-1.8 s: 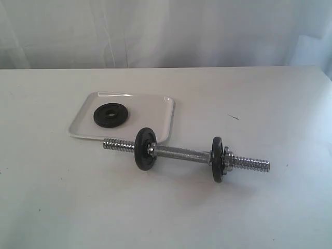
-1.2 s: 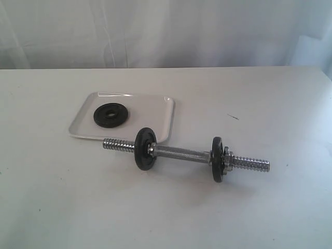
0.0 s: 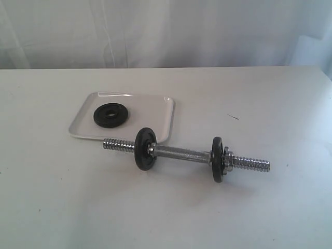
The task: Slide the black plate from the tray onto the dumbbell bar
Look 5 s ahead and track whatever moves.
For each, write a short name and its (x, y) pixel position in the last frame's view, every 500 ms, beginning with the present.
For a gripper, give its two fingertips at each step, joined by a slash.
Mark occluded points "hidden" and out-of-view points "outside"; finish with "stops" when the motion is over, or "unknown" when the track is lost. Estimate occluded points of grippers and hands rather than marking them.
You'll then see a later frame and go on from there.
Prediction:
robot's right gripper: outside (304, 43)/outside (209, 84)/(230, 69) (184, 117)/(199, 97) (166, 153)/(178, 133) (158, 160)/(167, 139) (157, 169)/(164, 152) (156, 170)/(162, 154) (158, 170)/(161, 161) (158, 169)/(161, 160) (161, 168)/(163, 159)

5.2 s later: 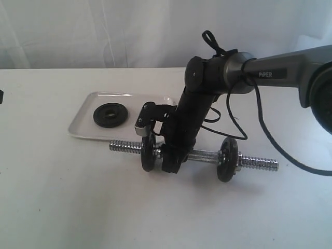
chrome dumbbell bar with plates: (190, 155) (188, 151) (196, 144) (197, 142) stops
robot's left gripper: outside outside outside (1, 107)/(3, 107) (26, 99)/(52, 89) (52, 97)/(83, 88) (83, 87)/(117, 88) (101, 100)/(133, 102) (103, 108)/(132, 117) (100, 110)/(130, 120) (100, 111)/(131, 120)
robot's right gripper: (164, 168)/(166, 159) (159, 162)/(161, 153) (168, 158)/(167, 149) (167, 155)/(166, 147) stops

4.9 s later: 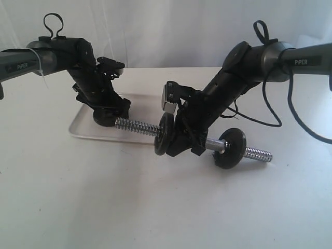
black weight plate: (110, 114) (110, 114) (109, 115) (108, 100) (105, 72) (101, 87) (105, 100) (109, 106) (113, 107) (108, 109) (108, 109)
chrome dumbbell bar with plates: (197, 141) (197, 141) (197, 140) (197, 138) (197, 134) stops
robot's left gripper: (100, 111)/(131, 120) (100, 111)/(130, 121) (100, 113)/(131, 118) (102, 103)/(130, 94) (106, 86)/(116, 59) (107, 98)/(109, 69) (105, 116)/(108, 91) (112, 121)/(116, 96) (118, 121)/(122, 95) (110, 122)/(113, 96) (110, 124)/(114, 99)
robot's right gripper: (168, 154)/(167, 145) (168, 153)/(167, 145) (168, 152)/(167, 143) (167, 150)/(168, 141) (167, 143)/(168, 135) (166, 142)/(167, 134) stops

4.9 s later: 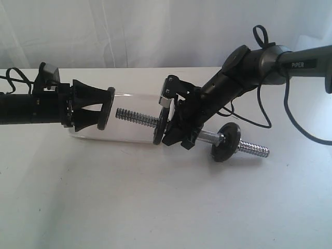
black weight plate: (106, 109) (113, 108) (117, 112) (114, 116) (112, 114) (112, 111) (113, 109) (112, 110) (112, 112) (112, 111) (114, 111)
robot's left gripper: (110, 123)/(114, 98) (117, 123)/(120, 97) (122, 125)/(127, 101) (120, 130)/(125, 106) (114, 126)/(117, 100) (114, 126)/(118, 100) (117, 123)/(120, 98) (118, 124)/(121, 99) (117, 127)/(121, 103) (116, 124)/(120, 101) (119, 122)/(123, 100)

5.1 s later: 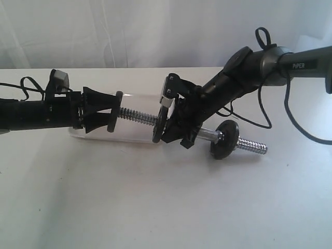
black weight plate: (115, 112) (132, 117) (142, 120) (146, 122) (148, 123) (151, 128) (154, 141) (152, 145) (150, 146) stops
chrome dumbbell bar with plates: (193, 132) (190, 132) (189, 132) (190, 132) (190, 132) (189, 134) (193, 140) stops
robot's left gripper: (119, 124)/(123, 102) (137, 127)/(142, 109) (148, 131)/(155, 116) (149, 131)/(156, 117) (148, 132)/(156, 116) (122, 135)/(127, 121) (107, 118)/(111, 102) stops
robot's right gripper: (162, 138)/(164, 130) (160, 140)/(161, 131) (160, 142)/(160, 133) (160, 142)/(160, 133) (160, 142)/(160, 133) (160, 142)/(160, 133) (168, 158)/(167, 149) (167, 157)/(167, 148) (164, 161)/(164, 139) (167, 158)/(170, 137) (173, 143)/(179, 122)

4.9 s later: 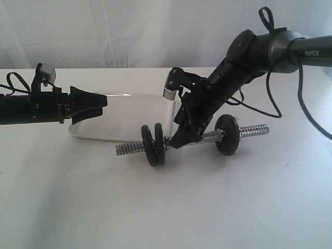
robot's left gripper: (106, 118)/(111, 102) (87, 102)/(95, 97) (36, 113)/(38, 112) (9, 105)/(11, 104) outside outside outside outside outside outside outside
robot's right gripper: (172, 147)/(177, 125) (178, 105)/(189, 97) (225, 94)/(225, 94) (284, 106)/(284, 106) (316, 96)/(316, 96) outside outside outside outside outside outside

